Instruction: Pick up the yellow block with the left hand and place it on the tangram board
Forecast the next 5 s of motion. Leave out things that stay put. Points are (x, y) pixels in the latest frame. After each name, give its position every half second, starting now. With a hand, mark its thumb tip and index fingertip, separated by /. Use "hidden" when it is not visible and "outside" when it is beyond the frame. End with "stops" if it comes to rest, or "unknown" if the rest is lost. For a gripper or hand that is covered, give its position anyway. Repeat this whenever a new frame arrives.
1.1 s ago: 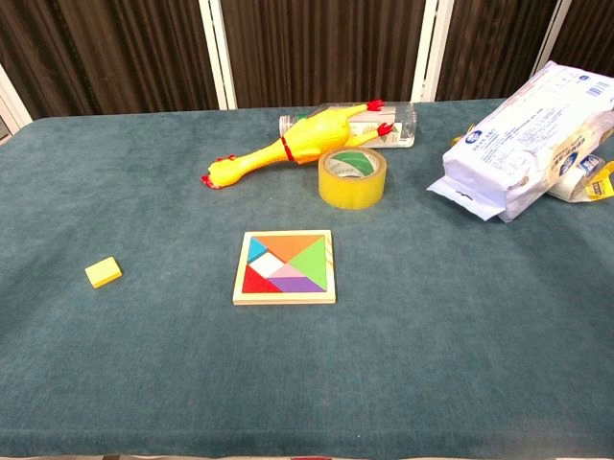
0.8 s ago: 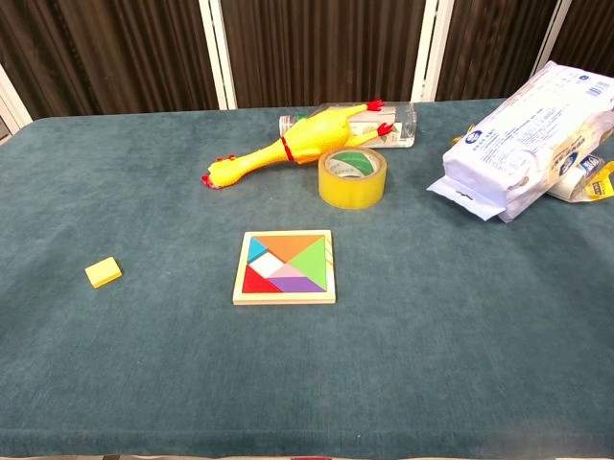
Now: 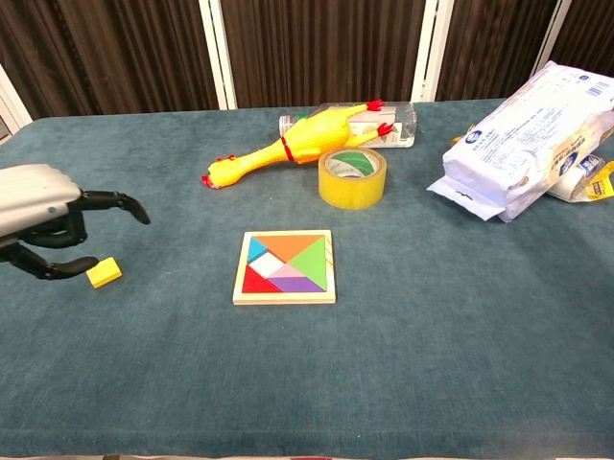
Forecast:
yellow square block: (104, 272) (104, 272) (104, 272) (103, 271) (103, 270) (104, 265) (141, 251) (202, 237) (240, 243) (261, 261) (265, 262)
left robot hand: (96, 261)/(148, 222) (100, 271)/(150, 235) (92, 285)/(134, 257) (94, 283)/(132, 260) (94, 282)/(127, 262) (96, 277)/(124, 258) (133, 264)/(160, 244) (195, 250)/(220, 229) (235, 255)/(257, 236) (257, 272)/(277, 253) (261, 274)/(282, 255)

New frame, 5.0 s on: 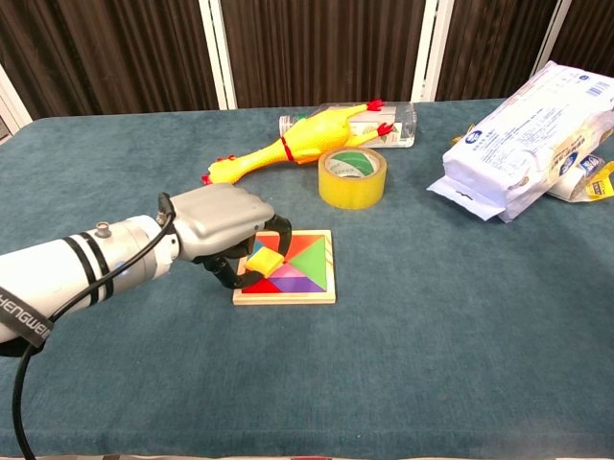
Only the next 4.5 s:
left robot hand: (261, 274)/(282, 255) (265, 273)/(285, 254) (263, 274)/(283, 255) (259, 273)/(284, 252) (251, 271)/(280, 248) (251, 270)/(279, 246) (257, 270)/(282, 246) (262, 271)/(288, 246) (243, 232)/(280, 190) outside

